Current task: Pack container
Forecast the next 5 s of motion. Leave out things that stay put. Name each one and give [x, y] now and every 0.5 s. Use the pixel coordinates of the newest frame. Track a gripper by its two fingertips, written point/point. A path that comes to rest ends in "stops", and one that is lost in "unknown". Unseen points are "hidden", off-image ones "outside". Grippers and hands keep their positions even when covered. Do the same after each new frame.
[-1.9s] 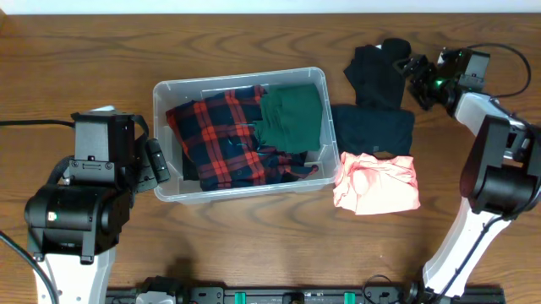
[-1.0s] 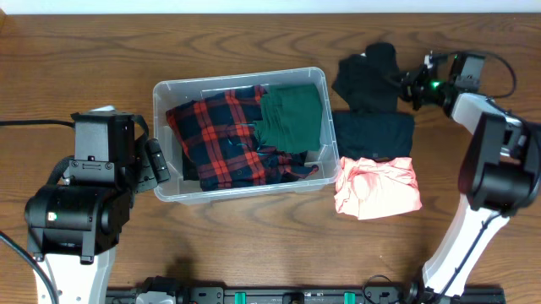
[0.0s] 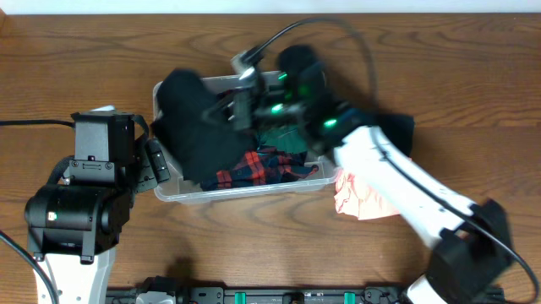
black garment: [201, 128] [208, 137] [211, 141] [210, 142] [206, 148] stops
robot's right gripper: [201, 120]/[201, 120] [217, 131]/[217, 131] [226, 128]/[239, 127] [208, 122]/[213, 119] [192, 173]/[195, 171] [187, 146]/[194, 141] [197, 138]/[202, 135] [200, 141]/[207, 138] [348, 73]/[370, 78] [419, 108]/[444, 131] [391, 124]/[412, 141]

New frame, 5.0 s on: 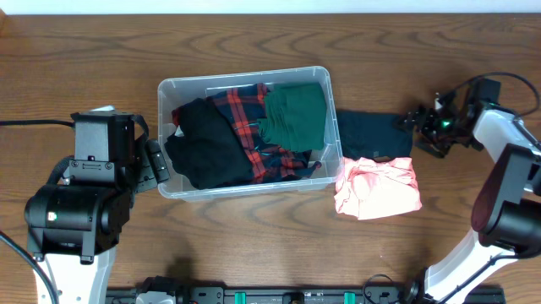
folded dark navy garment: [374, 135] [369, 133] [320, 89] [244, 100] [249, 111] stops
pink garment: [377, 187] [377, 187] [377, 187] [377, 187] [377, 187] [377, 187] [377, 187] [377, 187] [372, 187] [366, 187] [362, 187]
robot's right gripper: [391, 124]/[412, 141] [383, 133]/[384, 133] [375, 64]/[375, 64] [270, 94]/[271, 94] [277, 111]/[282, 111] [296, 89]/[326, 85] [399, 120]/[435, 139] [378, 179]/[409, 197] [375, 182]/[389, 191] [371, 182]/[395, 199] [406, 172]/[428, 200]

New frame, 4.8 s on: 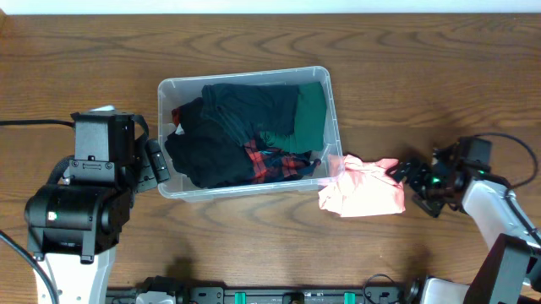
pink garment: [363, 187] [362, 187] [368, 150] [379, 89] [358, 88] [315, 128] [289, 152] stops
robot's right gripper: [391, 173]/[414, 198] [390, 174]/[415, 195] [380, 193]/[380, 193] [402, 116]/[402, 116] [335, 91]/[335, 91] [303, 150]/[304, 150] [303, 140]/[322, 138] [312, 120]/[352, 106] [330, 130]/[375, 111] [422, 125]/[482, 128] [437, 185]/[495, 191]

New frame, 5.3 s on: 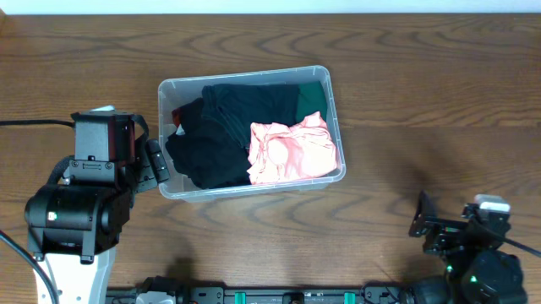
robot's left gripper: [93, 169]/[148, 154] [93, 169]/[148, 154] [93, 169]/[148, 154] [93, 169]/[148, 154] [93, 169]/[148, 154] [81, 183]/[136, 163] [103, 174]/[153, 160] [111, 184]/[160, 172] [116, 187]/[164, 177] [125, 185]/[170, 175] [133, 185]/[176, 176]
robot's right gripper: [422, 191]/[475, 199] [403, 196]/[449, 203] [393, 198]/[436, 205] stops

